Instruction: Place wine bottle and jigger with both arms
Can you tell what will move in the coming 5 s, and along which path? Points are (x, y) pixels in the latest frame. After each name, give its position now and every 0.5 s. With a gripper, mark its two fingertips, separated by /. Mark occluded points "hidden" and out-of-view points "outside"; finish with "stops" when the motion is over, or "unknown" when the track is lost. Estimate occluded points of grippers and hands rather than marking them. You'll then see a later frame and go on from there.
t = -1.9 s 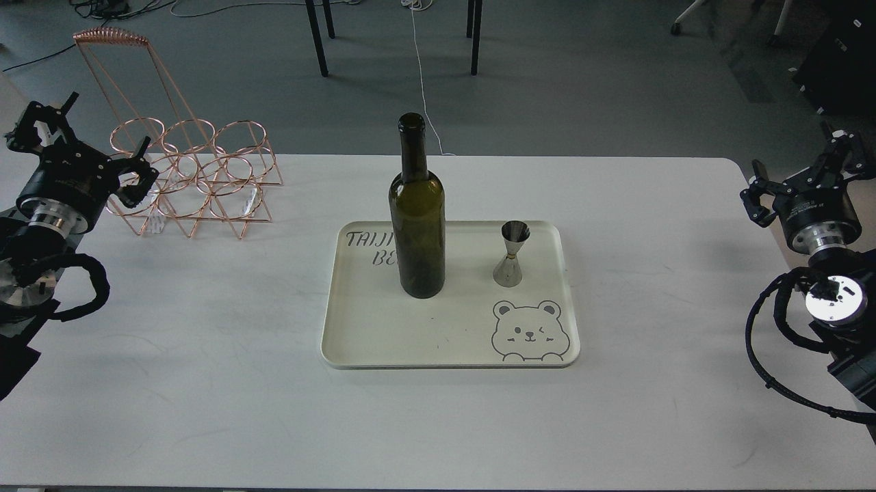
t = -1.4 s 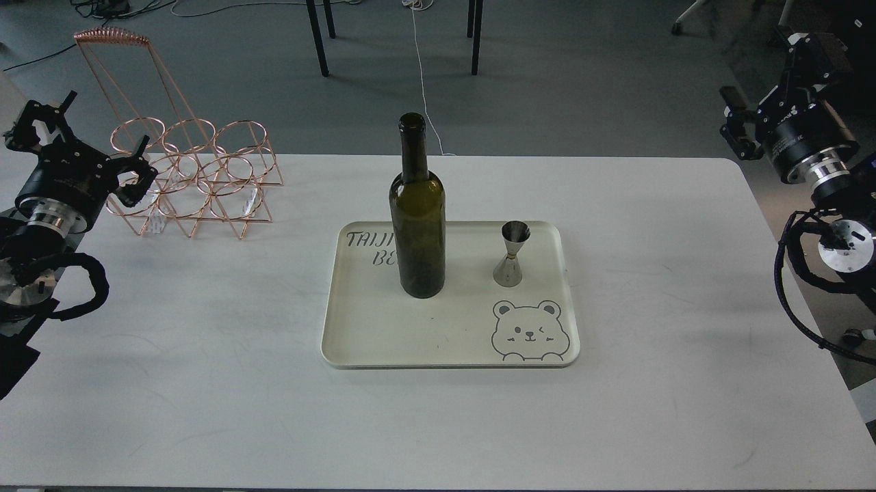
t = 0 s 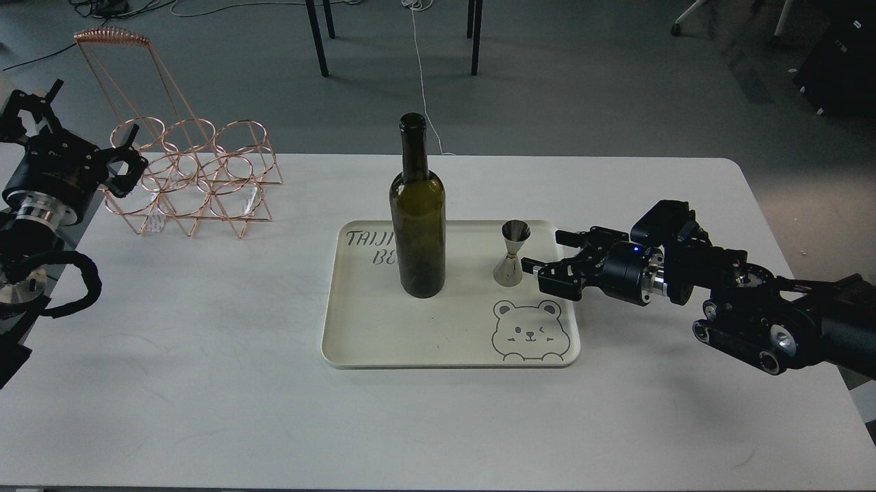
steel jigger: (512, 253) (512, 252) (511, 247) (537, 214) (634, 200) (677, 229) (682, 243) stops
robot's left gripper: (56, 84)/(127, 122) (49, 84)/(122, 122) (33, 80)/(108, 119) (23, 77)/(100, 116) (14, 72)/(91, 112) (19, 71)/(96, 111) (17, 69)/(94, 110) (4, 65)/(83, 107) (4, 26)/(81, 86) (181, 45)/(177, 95) (365, 171)/(324, 140)
robot's right gripper: (522, 266)/(551, 243) (499, 258)/(518, 242) (502, 249)/(508, 244) (506, 218)/(510, 214) (623, 194)/(628, 191) (673, 232)/(683, 230) (665, 242)/(691, 235) (678, 262)/(722, 250) (782, 114)/(828, 121) outside/(827, 27) outside/(871, 16)

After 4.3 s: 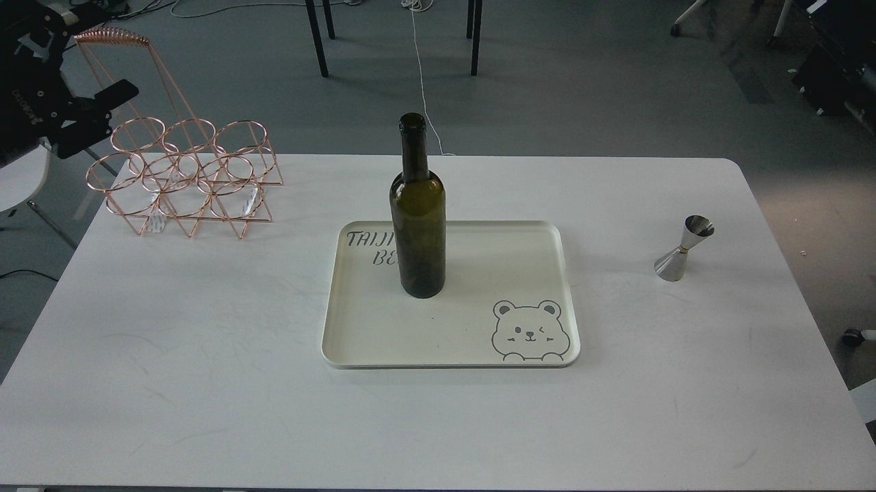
dark green wine bottle: (418, 215) (418, 215) (418, 215) (417, 214) (387, 183) (270, 88) (175, 77) (181, 93) (182, 93) (184, 94) (192, 101)
robot's left gripper: (101, 9)/(130, 80) (313, 156)/(274, 142) (422, 179)/(380, 139) (439, 146)/(414, 128) (421, 116)/(416, 112) outside outside outside outside outside outside
robot's right gripper: outside/(820, 33) outside/(858, 23) outside/(874, 13) outside/(874, 15) outside/(875, 14) outside/(875, 11) outside/(867, 1) stops

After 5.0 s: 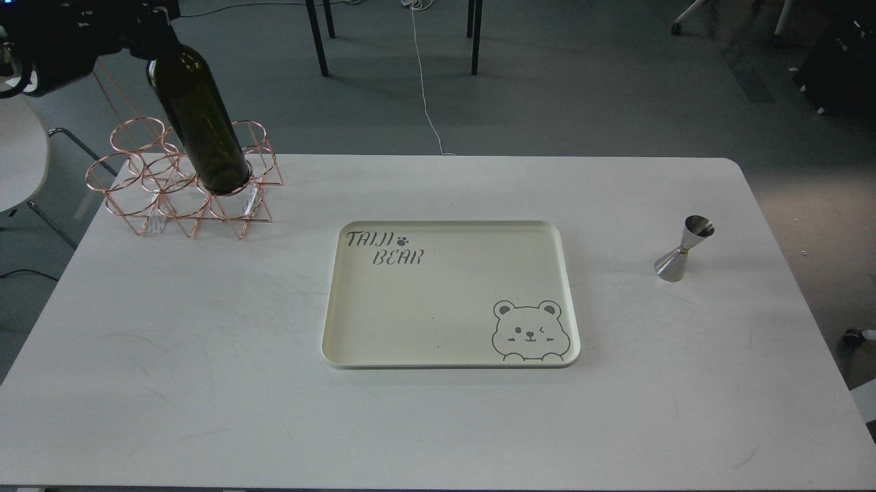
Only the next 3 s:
dark green wine bottle: (192, 101) (202, 122) (211, 142) (211, 149) stops
robot's left gripper: outside (190, 35)/(180, 33) (209, 62)/(178, 54) (197, 19)/(140, 17) outside/(19, 9) outside/(54, 72) outside/(60, 114)
robot's right gripper: outside/(861, 4) outside/(860, 5) outside/(860, 5) outside/(862, 3) outside outside outside/(856, 121)

